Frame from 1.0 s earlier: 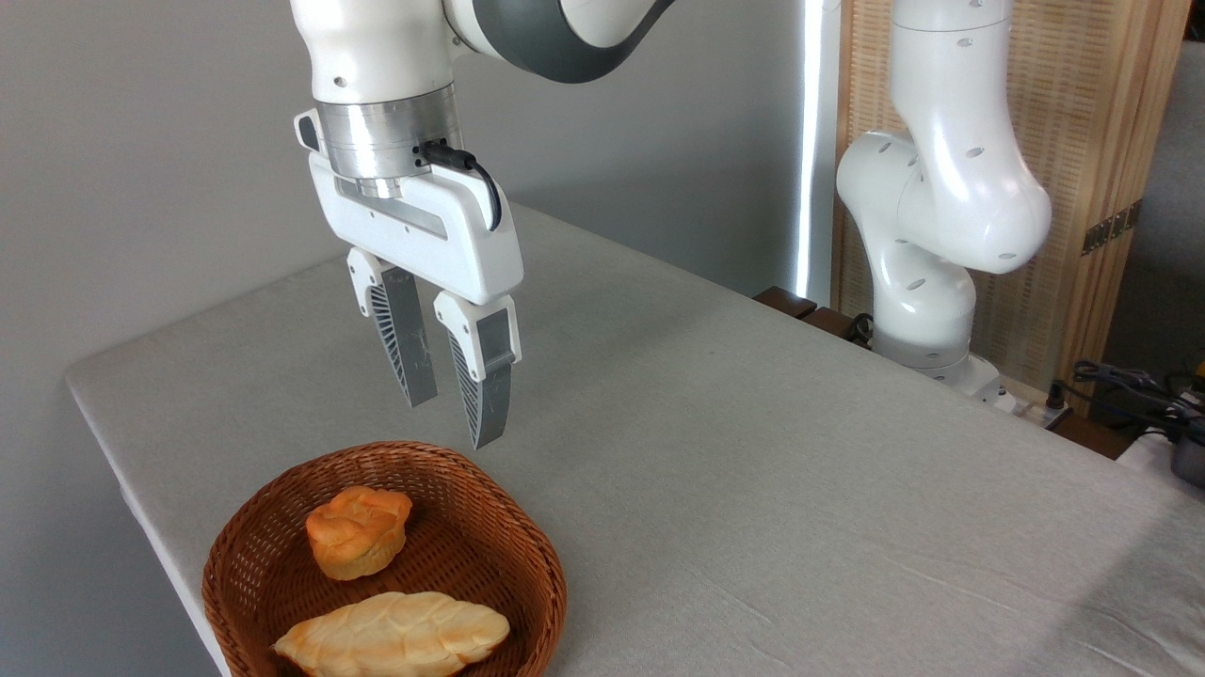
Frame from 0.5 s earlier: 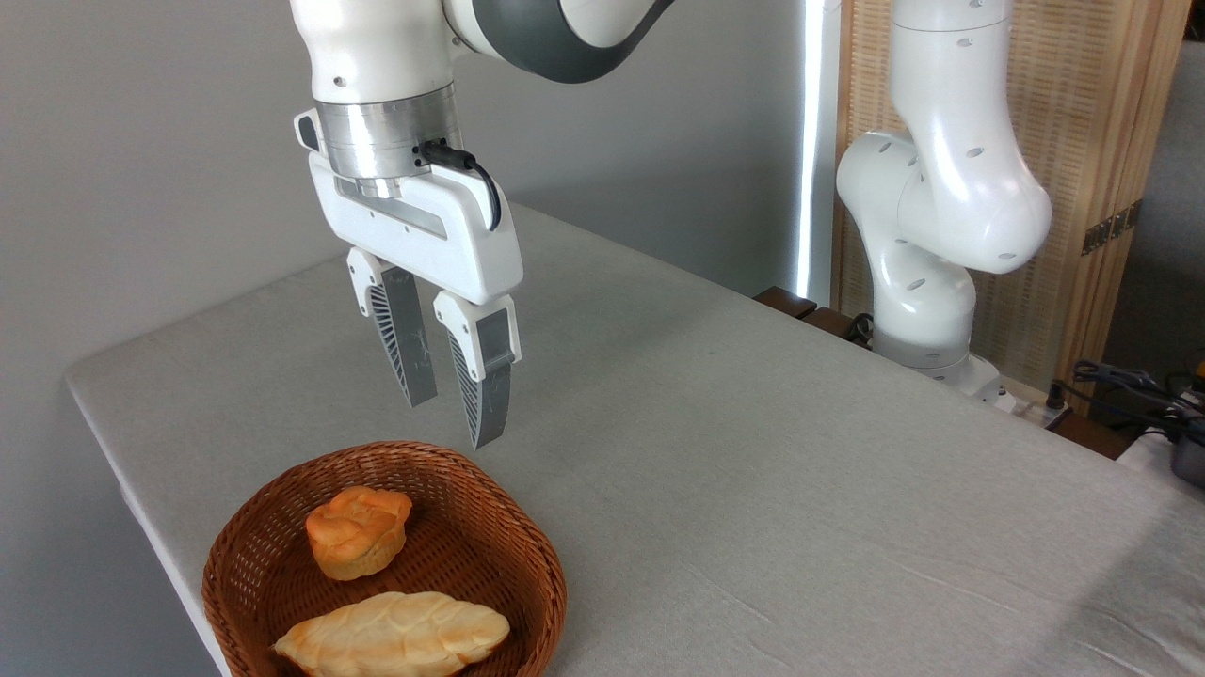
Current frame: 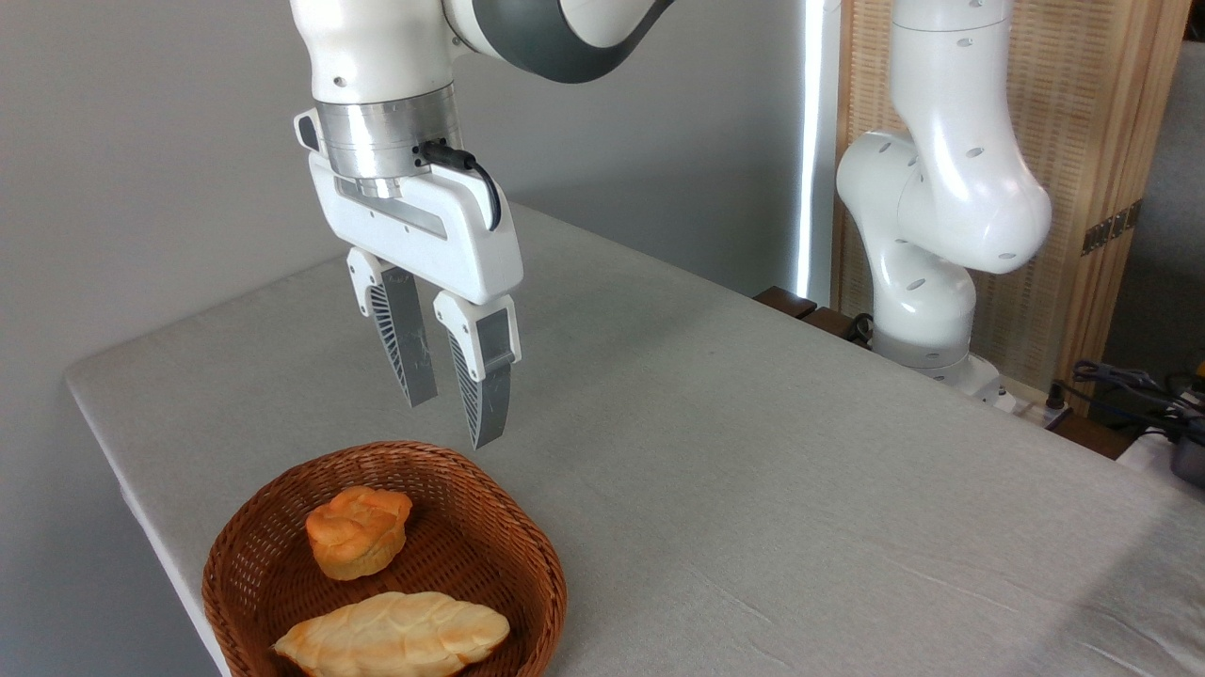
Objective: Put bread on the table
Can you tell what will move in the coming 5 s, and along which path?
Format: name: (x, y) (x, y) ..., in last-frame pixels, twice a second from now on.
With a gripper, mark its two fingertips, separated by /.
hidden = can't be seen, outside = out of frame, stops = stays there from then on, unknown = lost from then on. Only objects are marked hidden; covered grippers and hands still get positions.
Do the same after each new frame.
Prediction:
robot gripper: (424, 402)/(488, 444) (424, 402)/(488, 444) (424, 402)/(488, 444) (369, 416)/(429, 463) (348, 456)/(399, 505) (336, 481)/(379, 535) (329, 491)/(365, 548) (336, 491)/(369, 549) (345, 495)/(375, 553) (349, 501)/(380, 559) (347, 510)/(371, 551)

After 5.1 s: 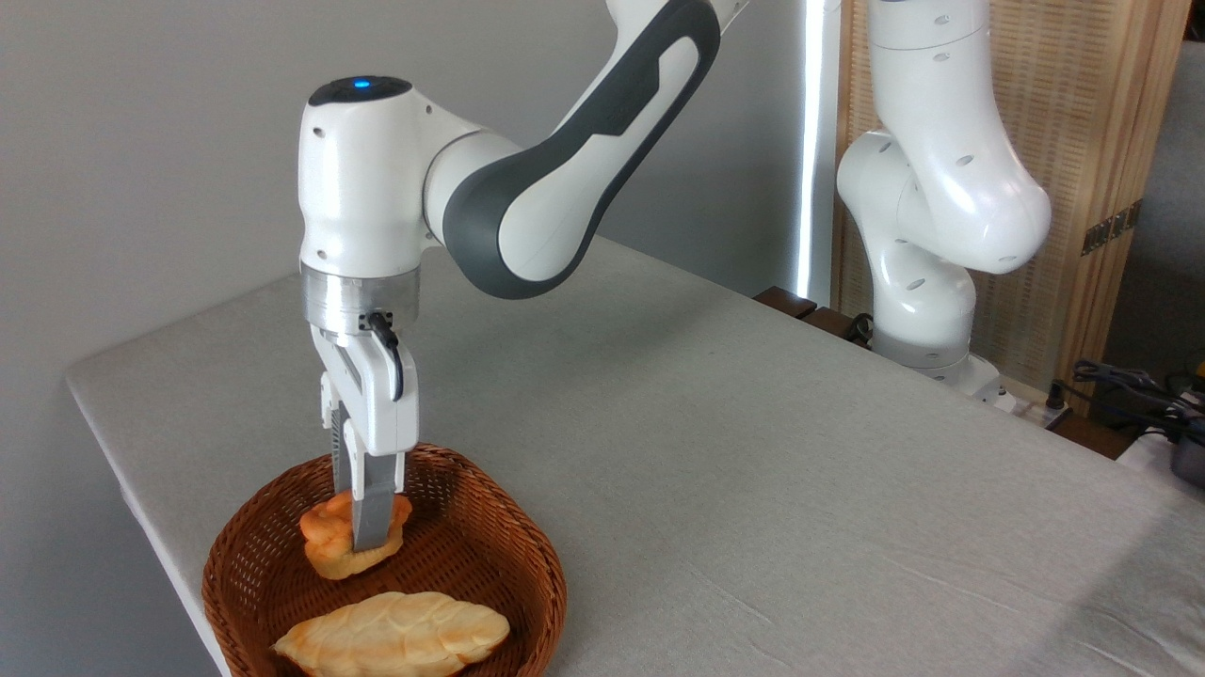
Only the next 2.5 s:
round orange bread roll: (354, 534) (371, 451) (476, 393) (510, 416) (518, 431) (525, 446)
robot gripper: (346, 512)/(369, 549) (363, 423)/(394, 461) (463, 369)/(497, 401) (495, 391)/(527, 425) (478, 391)/(511, 433) (461, 391)/(495, 442)

